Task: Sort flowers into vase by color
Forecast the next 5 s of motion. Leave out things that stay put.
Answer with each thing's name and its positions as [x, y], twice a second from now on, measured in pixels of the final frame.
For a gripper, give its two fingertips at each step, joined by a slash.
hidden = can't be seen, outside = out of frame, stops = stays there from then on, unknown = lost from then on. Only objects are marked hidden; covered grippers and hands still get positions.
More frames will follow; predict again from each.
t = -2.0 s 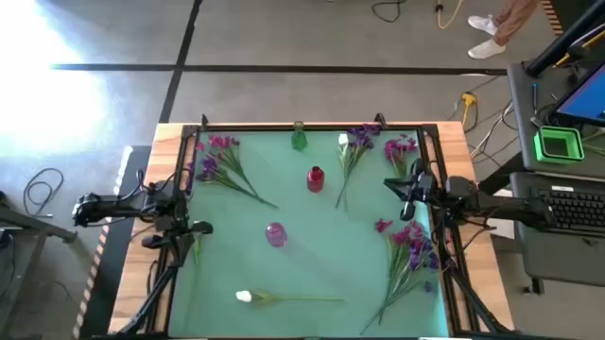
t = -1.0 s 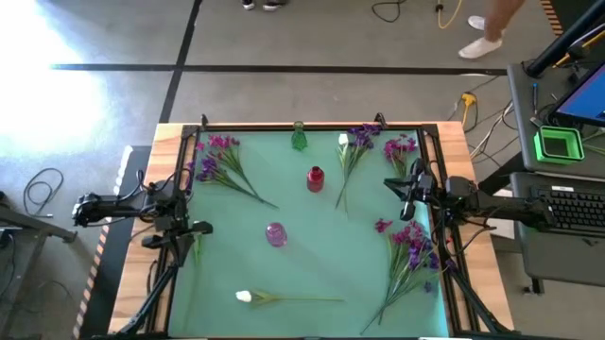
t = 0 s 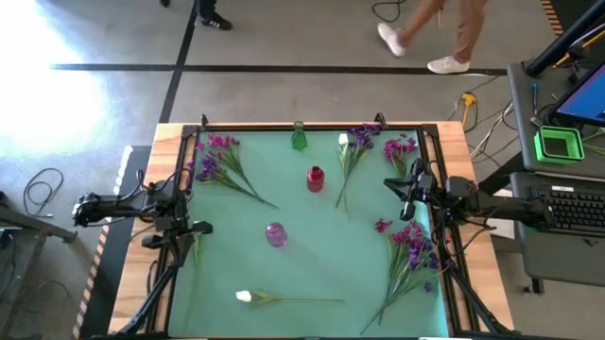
robot's left gripper: [180, 267]/[180, 267] [180, 267]/[180, 267] [180, 267]/[180, 267] [181, 267]/[181, 267] [164, 264]/[164, 264] [233, 203]/[233, 203] [246, 189]/[246, 189] [260, 186]/[260, 186] [261, 202]/[261, 202] [268, 210]/[268, 210] [229, 197]/[229, 197]
robot's right gripper: [381, 185]/[381, 184] [381, 185]/[381, 184] [381, 185]/[381, 184] [381, 185]/[381, 184] [382, 187]/[382, 186] [389, 180]/[388, 179] [390, 161]/[390, 160] [382, 152]/[383, 151] [377, 160]/[378, 159] [375, 165]/[376, 164] [373, 168]/[374, 167]

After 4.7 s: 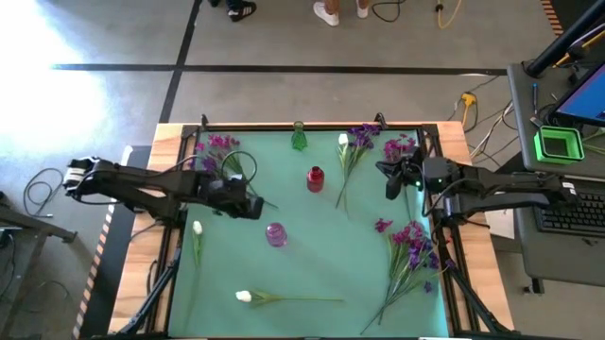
robot's left gripper: [255, 214]/[255, 214] [233, 194]/[233, 194] [231, 194]/[232, 194] [232, 185]/[233, 184] [230, 184]/[235, 180] [228, 184]/[236, 178] [227, 182]/[235, 175] [226, 183]/[232, 175] [228, 187]/[234, 179] [227, 187]/[232, 181] [226, 184]/[229, 181]

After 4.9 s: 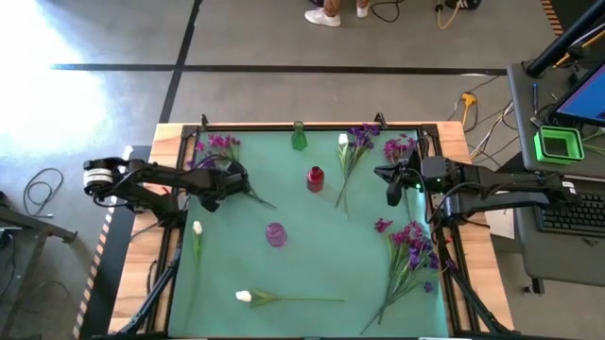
purple flower sprig: [221, 176] [222, 174] [222, 170] [221, 154] [243, 127] [288, 107] [295, 91] [291, 73] [291, 65] [297, 76] [298, 84]
robot's left gripper: [226, 184]/[229, 181] [227, 184]/[230, 180] [229, 182]/[229, 182] [225, 167]/[225, 167] [250, 136]/[250, 136] [281, 124]/[281, 124] [297, 108]/[297, 108] [295, 88]/[295, 88] [296, 82]/[296, 82] [298, 91]/[298, 91] [300, 95]/[300, 96]
robot's right gripper: [374, 171]/[374, 170] [374, 171]/[374, 170] [374, 172]/[375, 171] [374, 172]/[374, 171] [374, 171]/[375, 171] [374, 170]/[374, 169] [372, 165]/[373, 164] [371, 154]/[372, 153] stops

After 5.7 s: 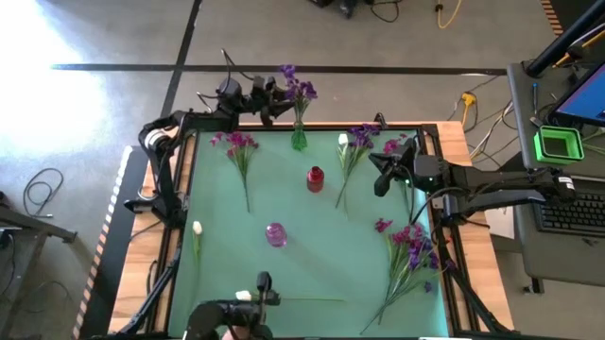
purple flower sprig: [299, 95] [299, 95] [299, 96] [302, 96] [308, 94] [314, 93] stops
magenta flower sprig: [400, 159] [400, 159] [400, 159] [400, 159] [400, 159] [400, 159] [400, 159] [399, 159] [397, 159] [394, 159] [395, 122]
robot's left gripper: [296, 95]/[295, 103] [280, 110]/[275, 114] [282, 98]/[279, 103] [282, 115]/[279, 118] [258, 129]/[260, 132] [242, 150]/[245, 153] [242, 157]/[245, 161] [245, 158]/[247, 162] stops
robot's right gripper: [368, 157]/[369, 156] [368, 157]/[369, 156] [360, 171]/[361, 170] [353, 171]/[354, 170] [375, 172]/[376, 171] [386, 163]/[390, 161] [395, 169]/[407, 165] [394, 177]/[405, 174] [395, 179]/[403, 176] [398, 175]/[398, 175] [397, 144]/[397, 144]

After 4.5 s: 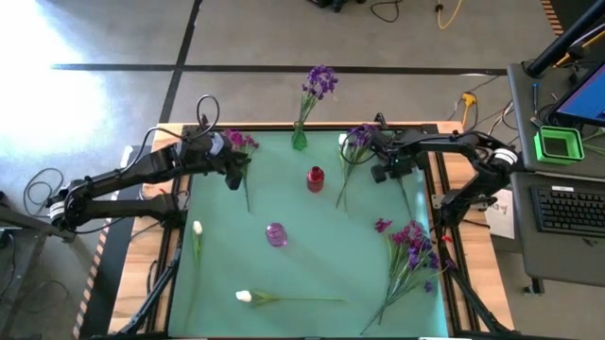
magenta flower sprig: [394, 159] [395, 122] [386, 105] [368, 117] [356, 124] [345, 126] [341, 127] [341, 130] [338, 137] [335, 143] [332, 147]
robot's right gripper: [398, 175]/[398, 175] [397, 144]/[397, 144] [372, 122]/[373, 121] [353, 143]/[353, 142] [335, 142]/[335, 141] [330, 144]/[330, 144] [328, 147]/[329, 146] [327, 149]/[329, 146] [327, 152]/[329, 145] [326, 155]/[329, 145] [329, 158]/[334, 145]

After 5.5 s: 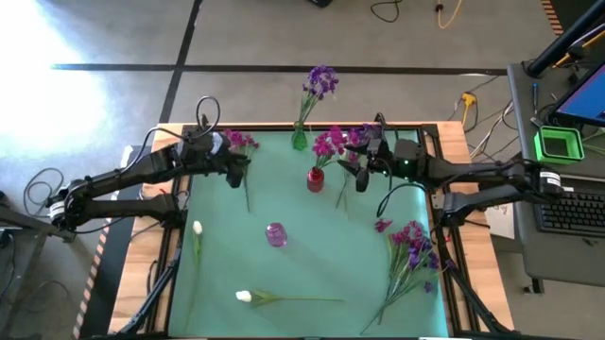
white tulip: [196, 257] [196, 257] [196, 257] [196, 257] [196, 257] [196, 257] [196, 257] [197, 258] [212, 256] [232, 232] [248, 209]
robot's left gripper: [247, 158]/[250, 161] [239, 167]/[242, 169] [232, 187]/[235, 189] [217, 229]/[221, 232] [201, 250]/[207, 252] [192, 253]/[204, 256] [192, 255]/[202, 258] [198, 258]/[202, 259] [216, 255]/[216, 255] [247, 229]/[247, 229] [253, 197]/[253, 197]
robot's right gripper: [338, 160]/[344, 147] [347, 165]/[352, 152] [350, 171]/[356, 159] [354, 184]/[358, 172] [355, 191]/[358, 178] stops

